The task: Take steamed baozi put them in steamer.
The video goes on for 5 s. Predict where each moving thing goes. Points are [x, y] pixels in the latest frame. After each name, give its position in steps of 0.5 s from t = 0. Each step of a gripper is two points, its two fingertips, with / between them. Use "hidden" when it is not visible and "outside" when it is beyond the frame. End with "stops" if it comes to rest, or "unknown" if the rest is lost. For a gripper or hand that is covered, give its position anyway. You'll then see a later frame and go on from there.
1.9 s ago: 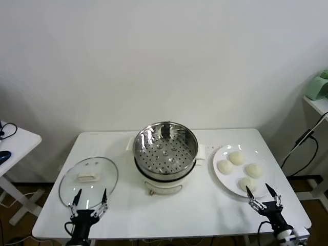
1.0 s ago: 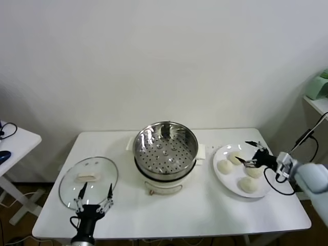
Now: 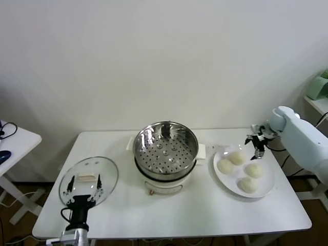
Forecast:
white baozi: [236, 158] [236, 158] [236, 158] [236, 158] [236, 154] [234, 138] [205, 118] [179, 130] [170, 138] [166, 139] [166, 139]
robot's left gripper: [73, 178]/[97, 176] [71, 179]/[95, 177] [71, 180]/[96, 177] [71, 181]/[96, 179] [71, 181]/[95, 179] [71, 183]/[96, 181] [72, 184]/[96, 181] [70, 186]/[95, 183] [67, 191]/[92, 188] [67, 194]/[92, 191] [67, 195]/[92, 192]
robot's right gripper: [244, 146]/[249, 162] [236, 150]/[241, 165] [235, 151]/[239, 165] [235, 154]/[239, 166] [235, 150]/[239, 162] [227, 130]/[233, 142] [195, 116]/[206, 126] [170, 129]/[185, 134] [161, 138]/[176, 140] [159, 142]/[174, 142] [159, 139]/[177, 140]

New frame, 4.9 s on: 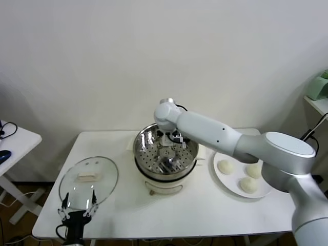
white baozi: [225, 167] [225, 167] [225, 167] [225, 167] [225, 167] [225, 167] [224, 166] [223, 157] [210, 132] [185, 126] [161, 136]
robot's left gripper: [67, 195]/[92, 191] [68, 194]/[93, 191] [74, 190]/[98, 188] [72, 193]/[97, 191] [73, 193]/[97, 192] [72, 195]/[97, 193] [71, 196]/[96, 193] [71, 196]/[96, 193] [75, 195]/[99, 194] [83, 189]/[107, 188] [88, 187]/[111, 188]
robot's right gripper: [158, 141]/[176, 141] [175, 128]/[193, 135] [215, 132]/[226, 148] [232, 151]/[239, 168] [227, 157]/[232, 173] [224, 160]/[228, 176] [223, 162]/[226, 175] [221, 154]/[224, 167] [212, 124]/[213, 137] [179, 116]/[180, 129] [157, 135]/[159, 148]

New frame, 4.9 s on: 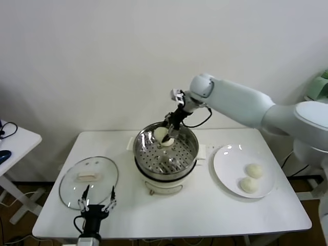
white baozi: [161, 134] [158, 142] [156, 150] [154, 154] stops
white baozi: [249, 185] [249, 185] [249, 185] [249, 185] [249, 185] [249, 185] [249, 185] [249, 185] [248, 185] [245, 180] [235, 161]
robot's left gripper: [88, 187]/[111, 187] [88, 189]/[112, 189] [87, 187]/[111, 188] [85, 187]/[109, 187] [83, 185]/[107, 184] [82, 183]/[106, 182] [79, 187]/[103, 186] stops
robot's right gripper: [159, 131]/[161, 144] [152, 146]/[155, 159] [151, 150]/[154, 163] [152, 146]/[156, 162] [177, 132]/[183, 148] [226, 144]/[234, 162] [244, 167]/[254, 186] [247, 176]/[256, 194] [243, 178]/[252, 195] [243, 179]/[249, 192] [232, 152]/[240, 165]

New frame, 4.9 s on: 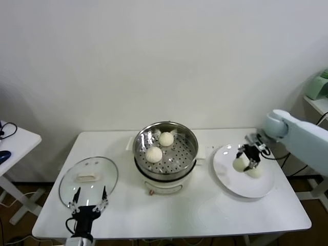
white baozi: [240, 165] [211, 146] [186, 135] [174, 154] [173, 160] [171, 165] stops
robot's left gripper: [78, 189]/[102, 188] [80, 190]/[104, 188] [80, 194]/[104, 192] [82, 197]/[105, 195] [82, 198]/[106, 196] [83, 199]/[106, 197] [82, 201]/[105, 199] [82, 199]/[105, 197] [82, 195]/[106, 193] [83, 190]/[107, 188] [82, 191]/[106, 189]
robot's right gripper: [236, 161]/[243, 174] [210, 125]/[222, 135] [177, 135]/[192, 137] [165, 156]/[180, 154] [162, 166]/[176, 162] [163, 171]/[177, 167] [160, 172]/[179, 167] [161, 164]/[181, 160] [184, 138]/[204, 143] [229, 130]/[240, 146] [253, 148]/[261, 165]

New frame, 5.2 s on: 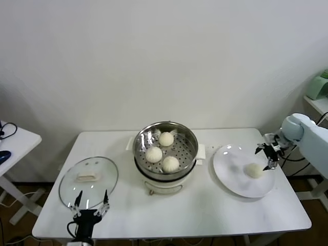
white baozi: [254, 171] [254, 170] [253, 170] [253, 168] [232, 137] [193, 119] [190, 129] [186, 139] [183, 147] stops
robot's left gripper: [81, 192]/[105, 191] [80, 194]/[104, 192] [80, 194]/[104, 192] [80, 193]/[104, 191] [84, 189]/[107, 188] [89, 187]/[112, 187] [87, 190]/[111, 190] stops
robot's right gripper: [255, 153]/[262, 170] [251, 161]/[258, 177] [251, 164]/[257, 179] [250, 163]/[255, 176] [233, 137]/[236, 150] [196, 114]/[197, 127] [180, 129]/[182, 141] [181, 139]/[183, 151] [181, 142]/[183, 154] [180, 143]/[183, 155] [180, 139]/[183, 154]

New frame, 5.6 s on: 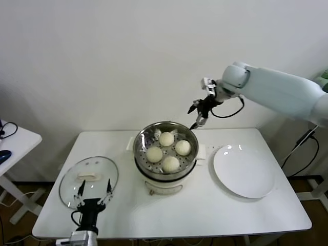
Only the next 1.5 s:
robot's left gripper: [85, 184]/[108, 183] [85, 174]/[109, 173] [88, 171]/[112, 171] [89, 170]/[113, 172]
robot's right gripper: [185, 116]/[187, 132] [202, 114]/[198, 131] [215, 118]/[204, 132] [244, 130]/[226, 138]

